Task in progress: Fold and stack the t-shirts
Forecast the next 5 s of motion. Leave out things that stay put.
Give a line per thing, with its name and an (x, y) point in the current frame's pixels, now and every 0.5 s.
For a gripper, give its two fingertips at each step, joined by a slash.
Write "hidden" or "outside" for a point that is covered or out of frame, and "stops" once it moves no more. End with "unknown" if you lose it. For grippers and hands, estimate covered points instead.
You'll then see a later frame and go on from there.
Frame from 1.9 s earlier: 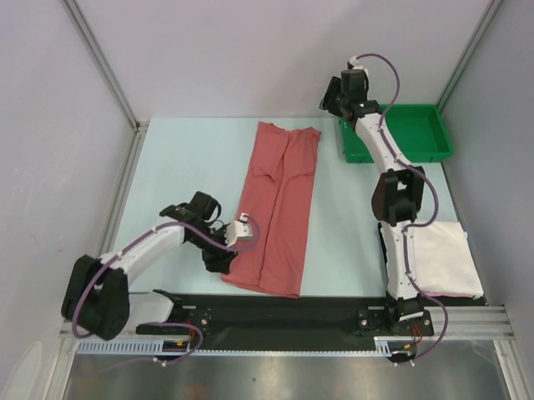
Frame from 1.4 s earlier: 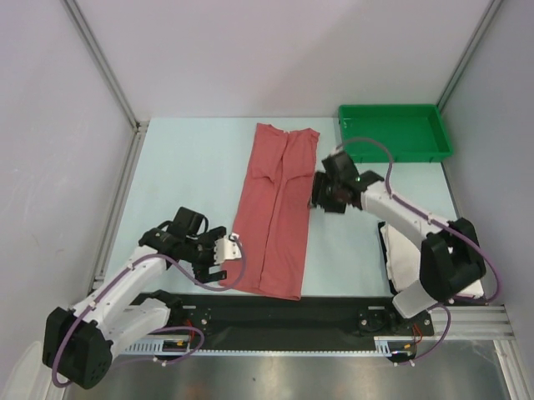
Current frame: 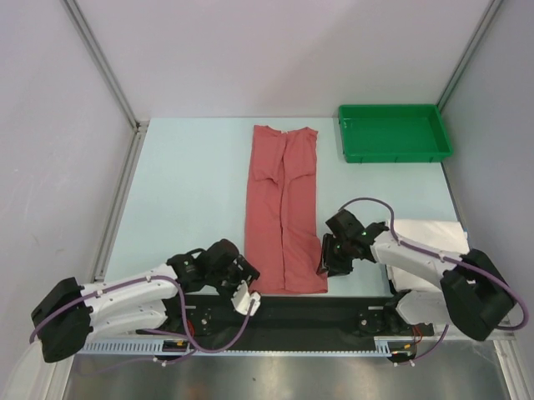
red t-shirt: (284, 212) (283, 206) (282, 200) (282, 192) (282, 188) stops
robot's left gripper: (255, 271)/(244, 290) (251, 287)/(251, 287) (244, 281)/(244, 281) (256, 207)/(256, 207) (259, 193)/(259, 193) (250, 180)/(254, 187) (251, 176)/(254, 180) (251, 185)/(253, 187) (242, 169)/(250, 174) (250, 219)/(257, 224) (241, 220)/(251, 230)
robot's right gripper: (318, 272)/(328, 274) (320, 286)/(321, 286) (315, 284)/(315, 284) (312, 211)/(312, 211) (313, 199)/(313, 200) (323, 180)/(335, 186) (305, 194)/(307, 194) (312, 191)/(314, 192) (318, 177)/(320, 178) (305, 238)/(307, 238) (317, 236)/(324, 238)

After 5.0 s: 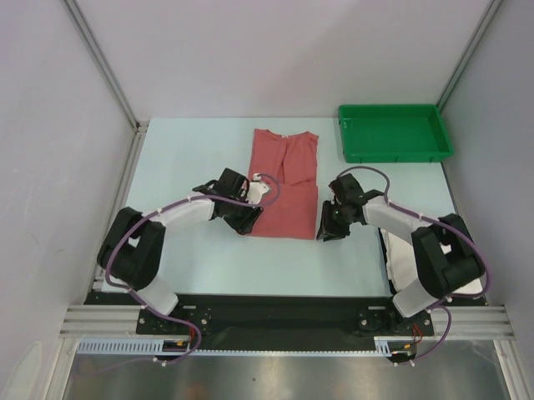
red t-shirt: (282, 185) (282, 185) (282, 186) (286, 205) (289, 220) (288, 217) (288, 207) (289, 205) (289, 205) (296, 205) (301, 204)
robot's left gripper: (242, 221)/(251, 231) (242, 229)/(243, 247) (246, 224)/(245, 240) (247, 234)/(247, 234) (236, 258)/(236, 258) (250, 196)/(250, 196) (259, 175)/(259, 175) (246, 152)/(257, 160) (248, 166)/(259, 172) (255, 173)/(266, 179) (261, 170)/(272, 177)
robot's right gripper: (318, 238)/(323, 239) (306, 236)/(317, 241) (308, 238)/(311, 239) (314, 241)/(314, 241) (321, 275)/(321, 275) (331, 212)/(331, 212) (330, 191)/(330, 191) (333, 182)/(342, 188) (321, 204)/(324, 205) (332, 203)/(332, 203) (336, 202)/(336, 202)

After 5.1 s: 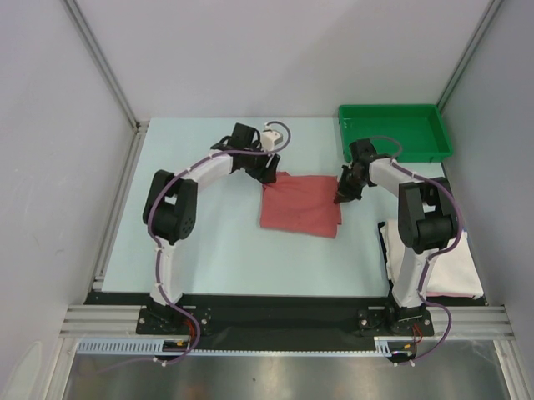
red t-shirt: (301, 204) (303, 200) (302, 197) (302, 197) (302, 197) (302, 197) (302, 197) (306, 205) (333, 225) (363, 242) (389, 247)
robot's left gripper: (264, 172)/(275, 180) (271, 175)/(271, 175) (271, 161)/(275, 165) (260, 151)/(270, 157) (273, 171)/(274, 173) (270, 165)/(274, 168) (255, 152)/(264, 157) (220, 149)/(230, 153) (214, 147)/(225, 152) (212, 139)/(222, 144) (212, 140)/(223, 145)
robot's right gripper: (336, 201)/(336, 201) (337, 194)/(337, 194) (336, 193)/(339, 194) (330, 189)/(346, 195) (329, 192)/(345, 198) (328, 190)/(343, 197) (329, 194)/(329, 194) (341, 206)/(341, 206) (364, 216)/(364, 216) (389, 226)/(389, 226) (416, 221)/(416, 221)

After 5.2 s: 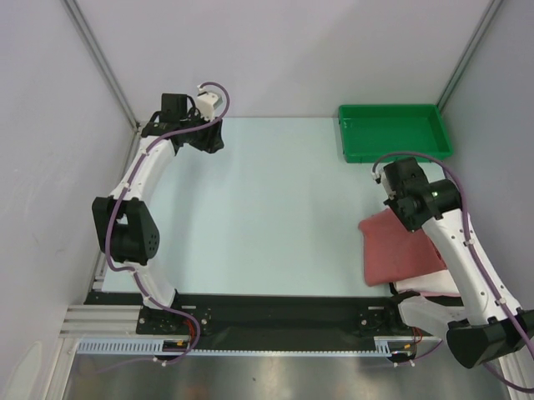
red t-shirt: (400, 248) (410, 246) (418, 250) (429, 248) stops
robot's left gripper: (212, 140)/(223, 145) (213, 140)/(224, 146) (214, 141)/(225, 147) (215, 140)/(225, 145) (214, 140)/(225, 145) (208, 148)/(219, 154) (205, 159)/(216, 165) (198, 154)/(209, 159) (225, 157)/(235, 164) (237, 161)/(246, 168) (234, 157)/(243, 164)
robot's right gripper: (421, 221)/(421, 221) (438, 226)/(438, 226) (460, 243)/(460, 243) (467, 241)/(467, 241) (462, 237)/(490, 219) (404, 191)/(430, 198) (367, 247)/(393, 251) (384, 250)/(394, 251) (439, 228)/(449, 240) (463, 266)/(462, 293) (478, 280)/(472, 302)

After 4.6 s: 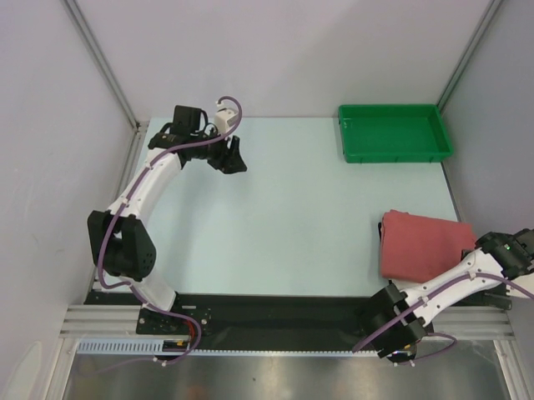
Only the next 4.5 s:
red t-shirt: (427, 248) (427, 248) (428, 248) (430, 249) (435, 252) (438, 255) stops
robot's left gripper: (236, 161)/(246, 168) (233, 156)/(243, 163) (231, 155)/(241, 162) (230, 155)/(240, 161) (229, 154)/(239, 161) (225, 152)/(235, 159) (224, 152)/(235, 159) (203, 169)/(219, 178) (174, 211)/(196, 222) (160, 212)/(187, 222)
robot's right gripper: (463, 269)/(461, 296) (479, 280)/(473, 302) (469, 287)/(465, 300) (480, 290)/(480, 290) (500, 284)/(500, 284) (489, 277)/(492, 300) (494, 251)/(496, 269) (397, 183)/(424, 201) (369, 185)/(399, 191) (362, 180)/(390, 183)

